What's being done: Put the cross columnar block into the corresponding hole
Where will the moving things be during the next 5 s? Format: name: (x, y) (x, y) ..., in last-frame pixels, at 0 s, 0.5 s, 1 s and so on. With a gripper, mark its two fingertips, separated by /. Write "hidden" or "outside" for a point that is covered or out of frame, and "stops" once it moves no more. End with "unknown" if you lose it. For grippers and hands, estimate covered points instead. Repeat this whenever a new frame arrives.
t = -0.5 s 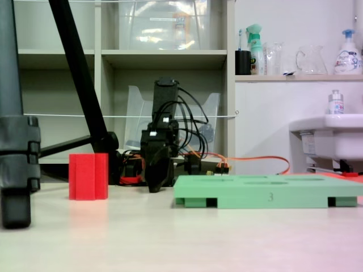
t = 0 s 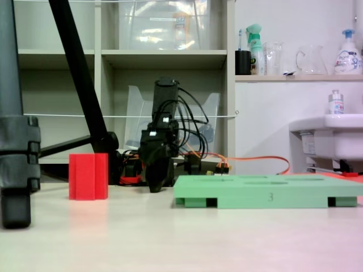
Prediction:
red cross-shaped block: (88, 176) (88, 176) (88, 176) (88, 176) (88, 176) (88, 176) (108, 163) (127, 150) (167, 137) (206, 144) (214, 157)
black robot gripper: (154, 191)/(157, 191) (125, 158)/(144, 165) (96, 124)/(131, 138) (79, 121)/(123, 137) (71, 139)/(117, 153) (62, 156)/(112, 168) (85, 144)/(132, 155) (107, 132)/(152, 141) (148, 124)/(191, 127) (184, 134)/(228, 132) (192, 147)/(236, 145)

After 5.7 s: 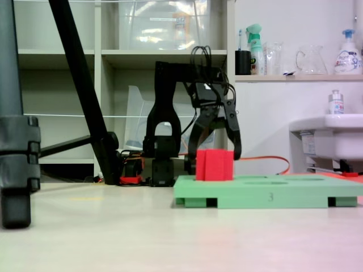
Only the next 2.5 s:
black robot gripper: (192, 162)/(237, 159) (189, 172)/(237, 171) (172, 128)/(213, 138) (164, 156)/(175, 159) (160, 178)/(163, 178) (156, 191)/(158, 191)

